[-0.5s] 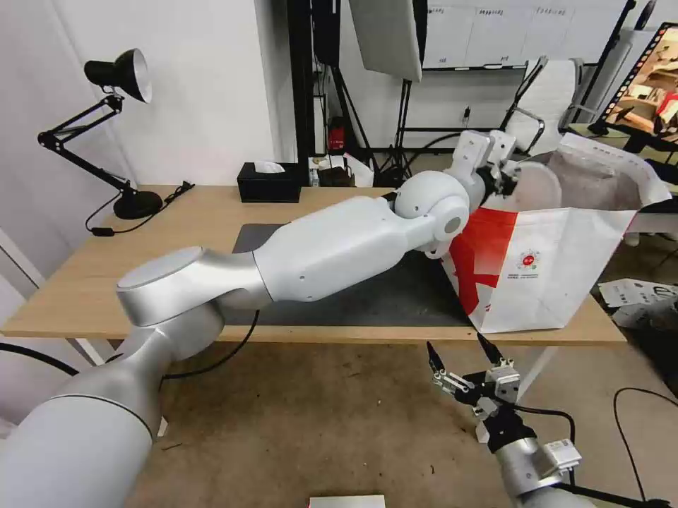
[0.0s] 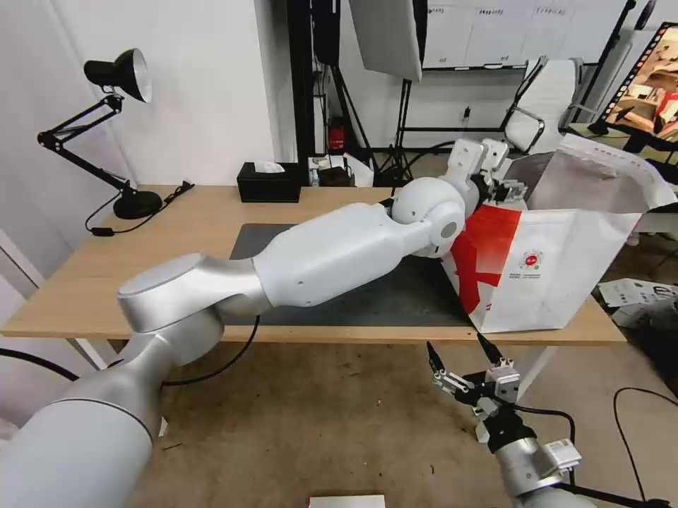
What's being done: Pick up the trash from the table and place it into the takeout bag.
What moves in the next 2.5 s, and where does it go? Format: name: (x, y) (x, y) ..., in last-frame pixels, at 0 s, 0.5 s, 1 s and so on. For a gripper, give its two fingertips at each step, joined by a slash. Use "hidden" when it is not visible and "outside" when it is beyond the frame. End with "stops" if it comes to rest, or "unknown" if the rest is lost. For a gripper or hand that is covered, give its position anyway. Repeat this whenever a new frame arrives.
robot's left gripper: (481, 166)/(525, 181) (376, 135)/(429, 148) (240, 205)/(293, 219) (194, 297)/(250, 303) (183, 328)/(239, 329) (182, 338)/(238, 339)

